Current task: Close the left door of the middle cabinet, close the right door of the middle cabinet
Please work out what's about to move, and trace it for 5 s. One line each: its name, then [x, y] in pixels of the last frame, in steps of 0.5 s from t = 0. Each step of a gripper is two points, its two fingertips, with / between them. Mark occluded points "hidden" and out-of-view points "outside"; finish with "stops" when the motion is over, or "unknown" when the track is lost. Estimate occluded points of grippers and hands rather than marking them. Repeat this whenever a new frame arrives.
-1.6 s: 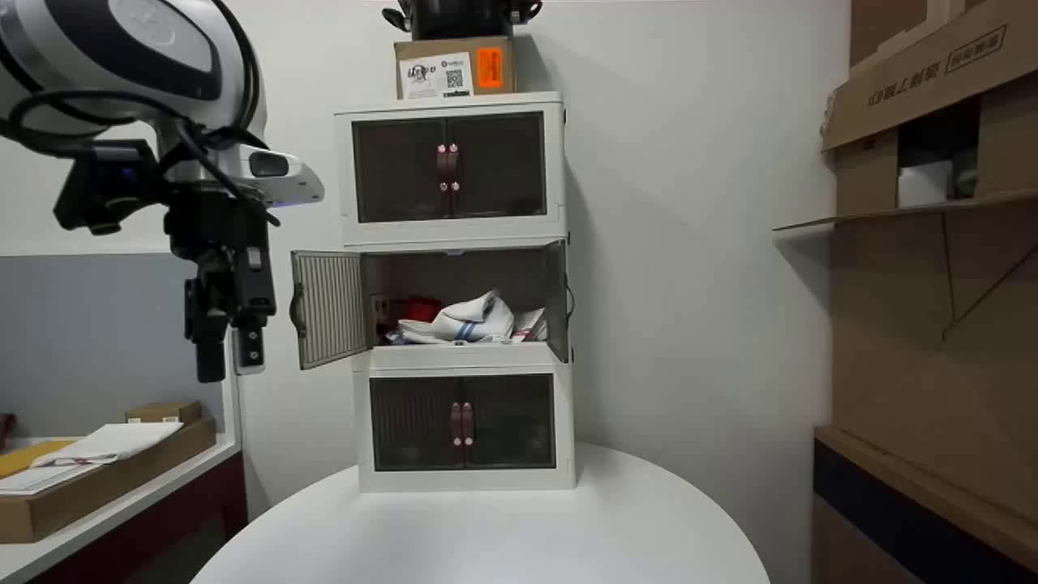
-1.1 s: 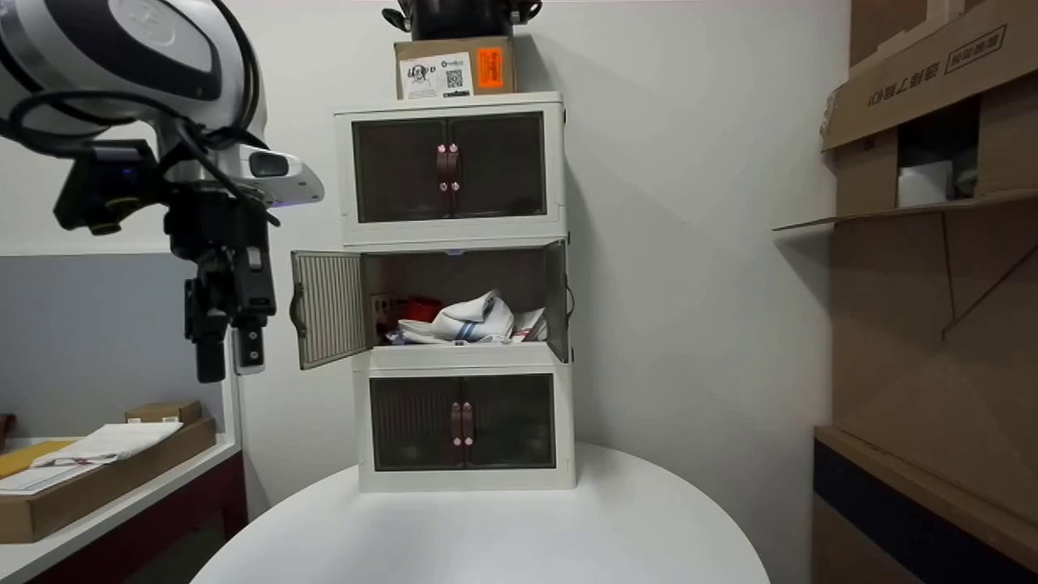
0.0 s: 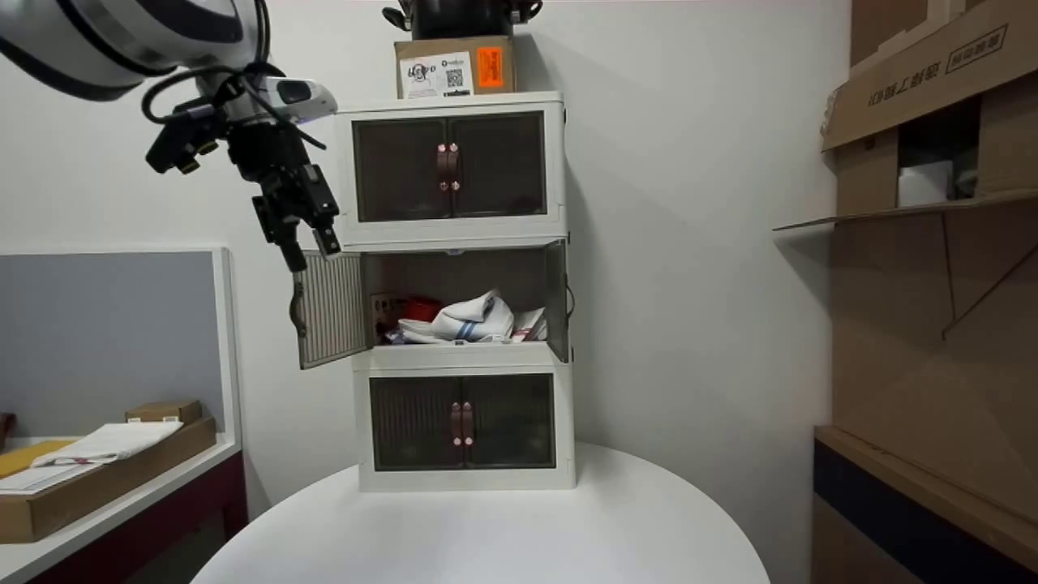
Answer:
translucent cabinet door: [331, 308] [331, 308] [331, 308] [331, 308] [333, 308] [347, 308] [367, 307] [384, 303] stops
gripper: [337, 260]/[305, 272] [356, 242]/[323, 251] [333, 236]/[299, 242] [319, 257]/[291, 260] [337, 275]/[313, 279] [362, 262]/[343, 276] [372, 253]/[361, 269] [393, 243]/[391, 253] [370, 271]/[353, 279] [396, 292]/[372, 312] [396, 287]/[374, 307]

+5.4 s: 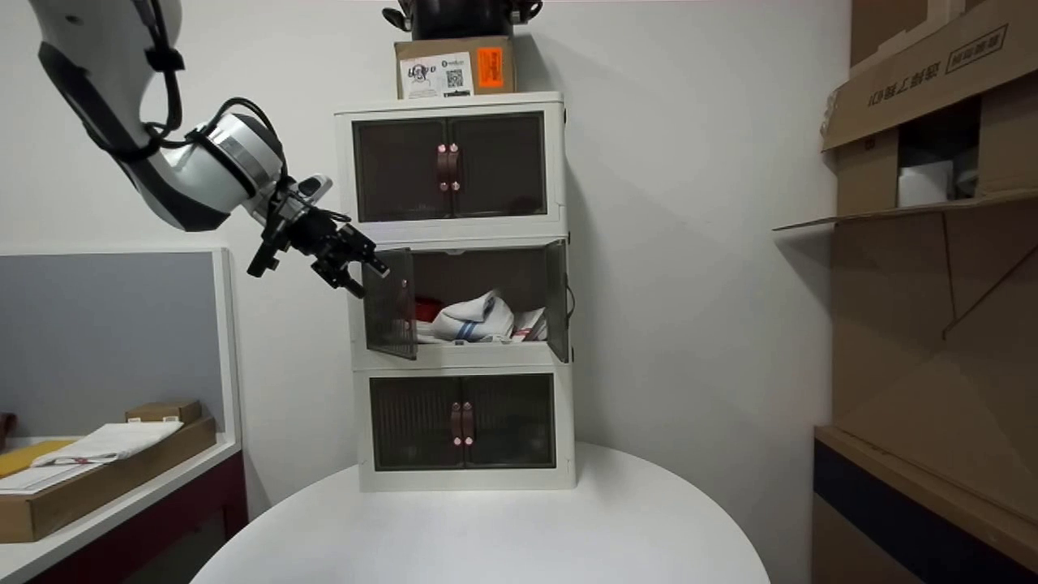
gripper: [387, 275]/[366, 294] [412, 266]/[393, 284] [429, 271]/[410, 290] [435, 279]/[414, 297] [422, 295]/[395, 316] [425, 247]/[392, 278] [441, 226]/[404, 259] [451, 224]/[409, 259] [512, 197]/[453, 233] [564, 214]/[503, 239] [569, 227]/[516, 248]

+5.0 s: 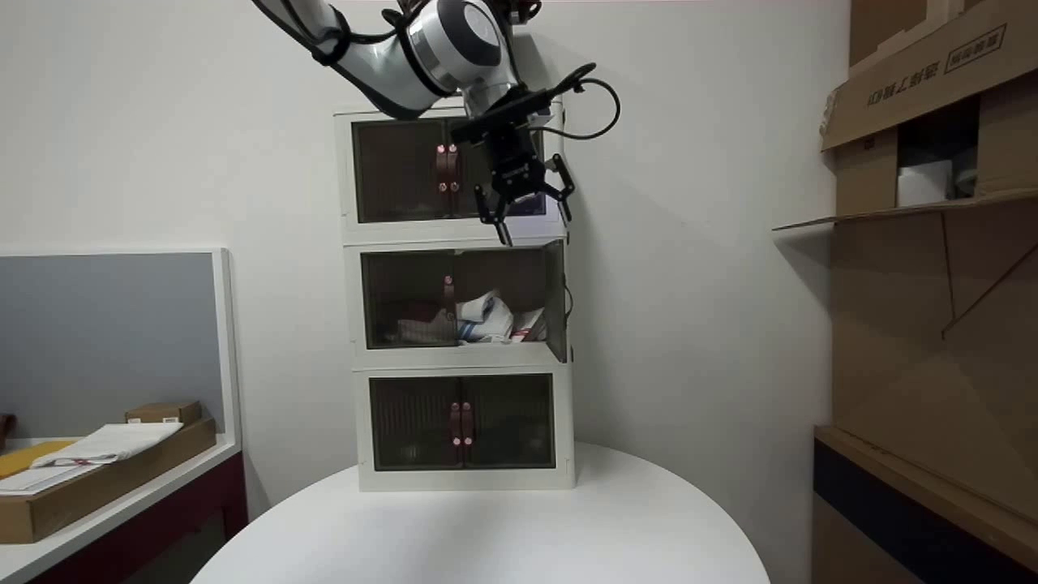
translucent cabinet door: [558, 300] [558, 300] [558, 300] [552, 300] [533, 300] [522, 300] [513, 300] [505, 298] stops
gripper: [569, 227]/[516, 248] [567, 231]/[518, 249] [570, 244]/[521, 260] [558, 252]/[510, 267] [532, 251]/[484, 261] [510, 252]/[461, 260] [499, 264]/[451, 271] [479, 260]/[434, 267] [477, 258]/[434, 268] [473, 260]/[430, 268] [482, 265]/[442, 272]

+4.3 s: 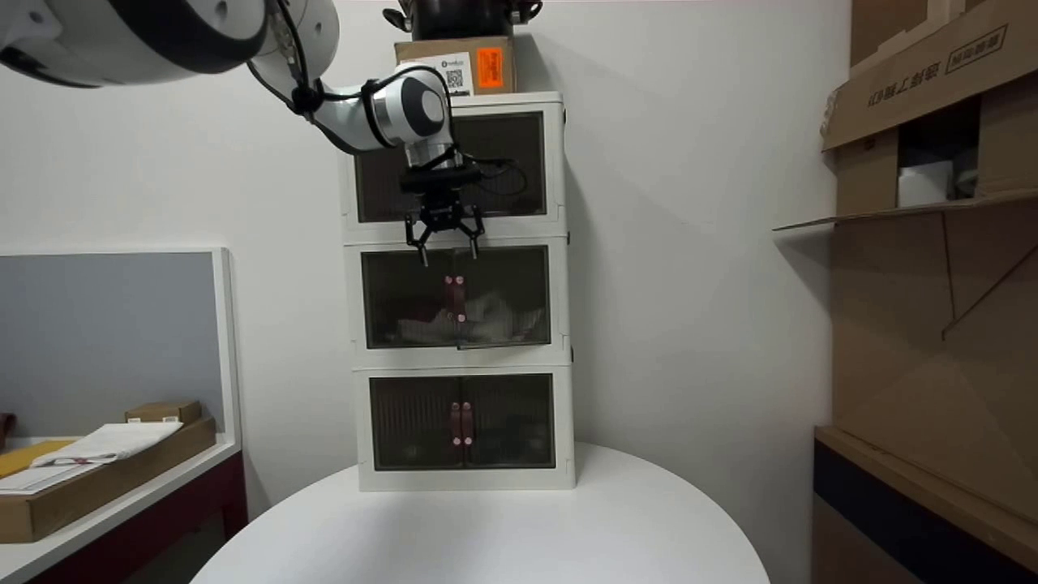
gripper: [475, 259]/[432, 267] [478, 264]/[437, 270] [482, 265]/[443, 272] [481, 265]/[442, 271] [481, 265]/[442, 271] [491, 261]/[451, 268] [495, 270]/[455, 275] [497, 284]/[456, 287] [476, 279]/[435, 279] [458, 270]/[416, 273] [462, 272]/[421, 278]

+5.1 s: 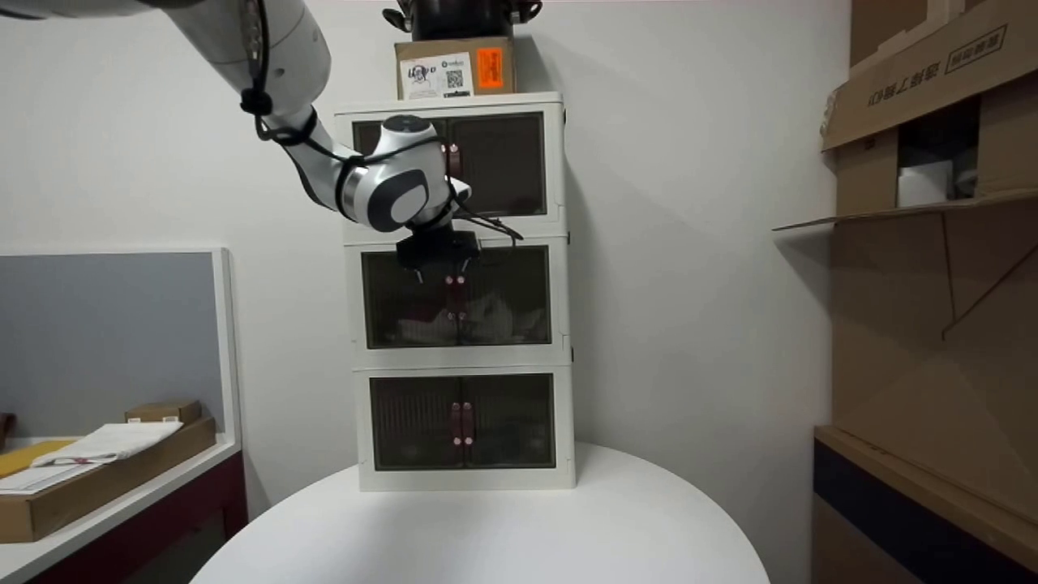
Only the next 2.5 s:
gripper: [464, 274]/[424, 280] [467, 276]/[427, 283] [467, 277]/[427, 285] [479, 293]/[438, 301] [442, 305]/[400, 312] [432, 305]/[391, 312]

